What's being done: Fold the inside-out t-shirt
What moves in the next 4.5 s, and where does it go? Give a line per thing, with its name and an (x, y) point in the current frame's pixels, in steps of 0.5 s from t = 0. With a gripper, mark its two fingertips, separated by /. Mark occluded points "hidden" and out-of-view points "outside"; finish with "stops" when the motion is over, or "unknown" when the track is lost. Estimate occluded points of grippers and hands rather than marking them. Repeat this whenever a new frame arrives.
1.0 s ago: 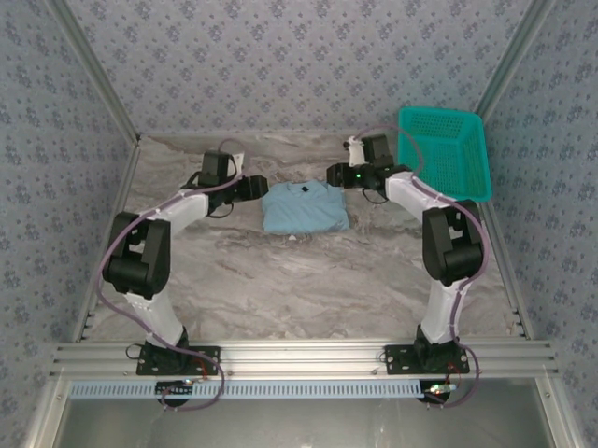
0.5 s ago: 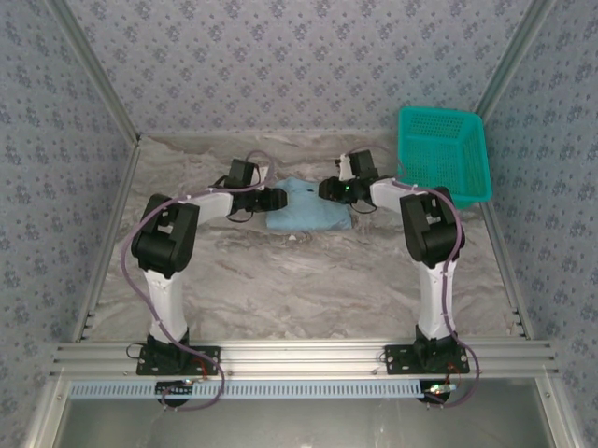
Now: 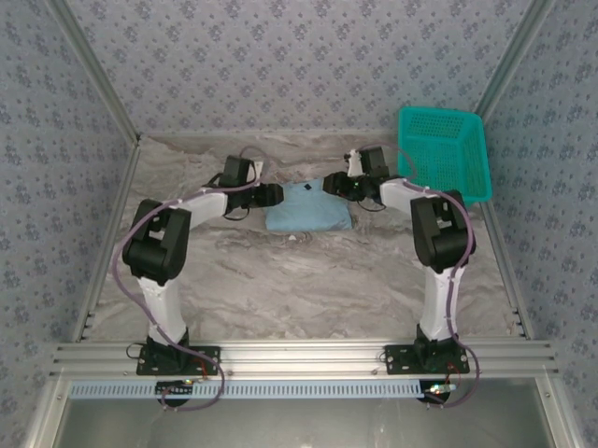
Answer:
light blue t-shirt: (307, 206) (310, 206) (312, 206) (290, 200) (229, 186) (216, 184) (203, 183) (198, 182) stops
robot's left gripper: (267, 197)/(281, 195) (258, 206)/(274, 201) (274, 213)/(284, 209) (271, 199)/(272, 199) (199, 180)/(199, 180) (169, 181)/(174, 180) (147, 176)/(170, 169) (155, 227)/(182, 215) (166, 220)/(195, 215) (170, 215)/(200, 211)
robot's right gripper: (323, 186)/(333, 189) (329, 193)/(340, 196) (331, 202)/(342, 204) (335, 199)/(346, 201) (341, 197)/(352, 199) (341, 196)/(352, 198) (351, 194)/(370, 193) (395, 219)/(431, 221) (405, 217)/(438, 222) (405, 211)/(438, 215)

